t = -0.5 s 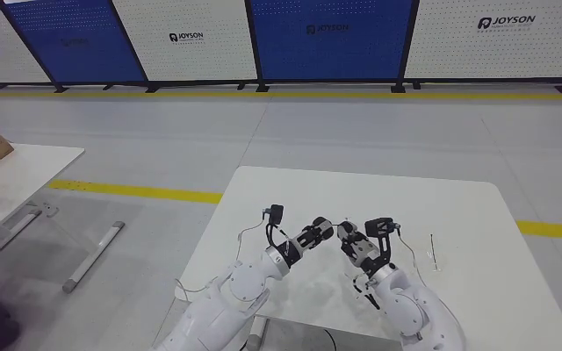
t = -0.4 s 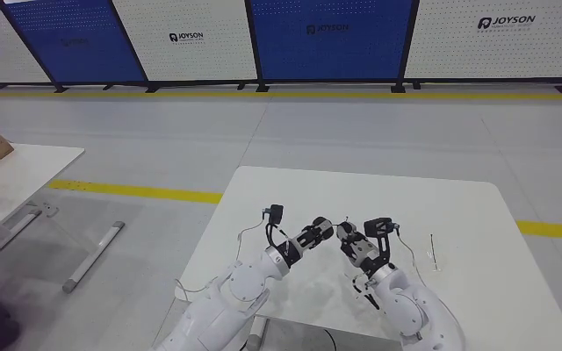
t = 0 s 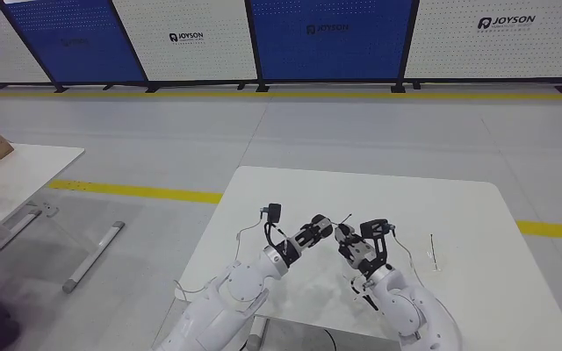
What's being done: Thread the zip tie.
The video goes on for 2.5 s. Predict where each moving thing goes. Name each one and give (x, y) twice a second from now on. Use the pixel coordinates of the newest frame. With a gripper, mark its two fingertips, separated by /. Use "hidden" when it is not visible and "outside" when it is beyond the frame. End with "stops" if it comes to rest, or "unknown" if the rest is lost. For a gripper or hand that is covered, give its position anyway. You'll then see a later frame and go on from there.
black zip tie: (339, 222) (335, 223) (332, 221) (330, 218) (320, 215) (306, 213)
robot's left gripper: (331, 217)/(331, 217) (331, 216)/(331, 216) (329, 214)/(329, 214) (327, 212)/(327, 212) (311, 209)/(311, 209) (301, 208)/(301, 208)
robot's right gripper: (335, 229)/(335, 228) (332, 232)/(333, 231) (332, 233)/(332, 233) (331, 231)/(333, 231) (370, 221)/(388, 225) (397, 223)/(411, 230)

